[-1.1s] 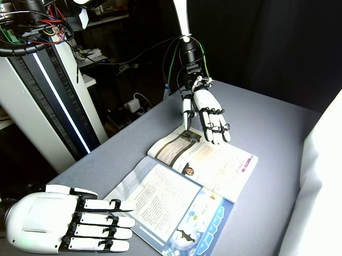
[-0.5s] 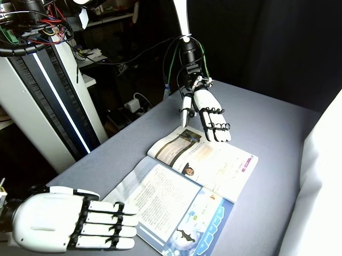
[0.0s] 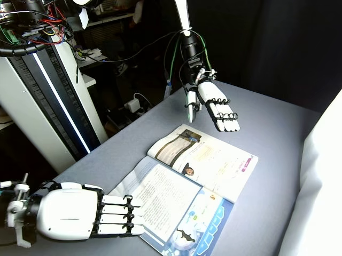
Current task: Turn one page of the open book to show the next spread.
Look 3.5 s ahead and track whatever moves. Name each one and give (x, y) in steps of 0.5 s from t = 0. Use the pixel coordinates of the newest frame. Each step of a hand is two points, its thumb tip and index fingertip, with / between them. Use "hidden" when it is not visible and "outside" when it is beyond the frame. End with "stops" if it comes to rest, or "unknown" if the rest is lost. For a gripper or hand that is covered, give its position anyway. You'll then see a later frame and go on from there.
printed book page: (170, 207) (171, 207) (175, 203) (188, 191) (199, 169) (204, 159) stops
left robot hand: (103, 191)/(143, 203) (105, 186)/(142, 199) (112, 184)/(149, 197) (128, 175)/(165, 185) (150, 151)/(187, 153) (154, 118)/(190, 110) (146, 105)/(183, 92) (133, 128)/(179, 119)
right robot hand: (191, 122)/(222, 131) (194, 118)/(227, 125) (194, 117)/(227, 122) (196, 115)/(227, 121) (199, 114)/(225, 122) (196, 114)/(222, 125) (193, 112)/(220, 124) (194, 110)/(225, 115)

